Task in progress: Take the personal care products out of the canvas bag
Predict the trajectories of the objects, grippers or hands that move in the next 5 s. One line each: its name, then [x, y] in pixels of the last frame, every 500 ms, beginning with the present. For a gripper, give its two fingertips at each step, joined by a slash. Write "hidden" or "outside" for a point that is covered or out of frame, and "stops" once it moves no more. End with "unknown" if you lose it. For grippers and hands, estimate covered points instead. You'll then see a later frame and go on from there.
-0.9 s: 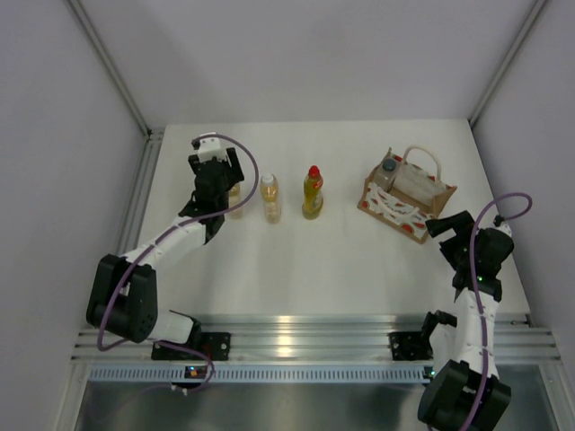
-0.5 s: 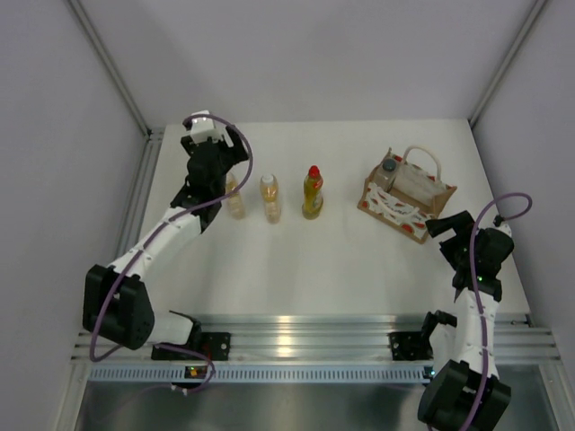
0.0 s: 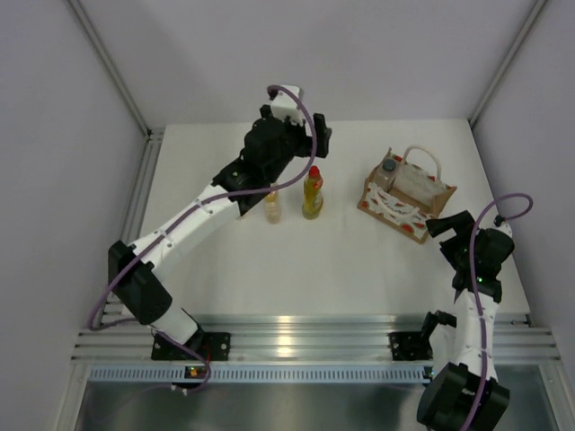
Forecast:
clear bottle with dark cap: [384, 179] hidden hidden hidden hidden hidden hidden hidden hidden [354, 136] [301, 198]
robot's left gripper: [296, 124]/[330, 131] [372, 162]/[397, 176] [377, 170]/[398, 181] [374, 172]/[395, 182] [376, 168]/[398, 178] [378, 170]/[392, 177] [382, 172]/[396, 180] [382, 169]/[396, 177] [384, 150]/[399, 158] [351, 106]/[372, 112] [301, 170]/[319, 178]
robot's right gripper: [429, 220]/[444, 243] [430, 221]/[446, 244] [430, 221]/[446, 244] [430, 221]/[447, 244] [430, 221]/[447, 244] [430, 221]/[447, 244] [430, 222]/[446, 244] [431, 221]/[447, 244] [433, 222]/[450, 245] [433, 222]/[449, 245] [440, 208]/[457, 231]

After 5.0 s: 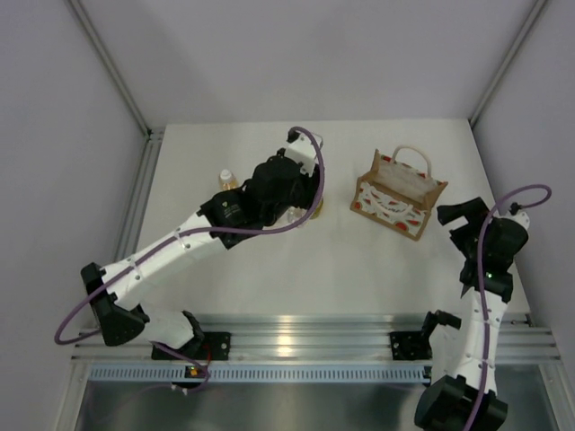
clear bottle with dark cap: [296, 203] [272, 241] [275, 246] [281, 242] stops
robot's left gripper: [298, 175]/[316, 184] [267, 224]/[284, 228] [268, 228]/[284, 231] [273, 227]/[291, 230] [263, 212]/[297, 215] [193, 218]/[230, 209] [149, 240]/[185, 227] [147, 242]/[183, 228] [146, 243]/[182, 228] [149, 243]/[184, 229] [156, 241]/[191, 229]
robot's right gripper: [440, 207]/[457, 230] [443, 201]/[463, 222] [419, 197]/[444, 208] [413, 201]/[442, 203] [403, 212]/[435, 209] [406, 223]/[444, 218] [424, 222]/[465, 222] [424, 224]/[465, 226] stops

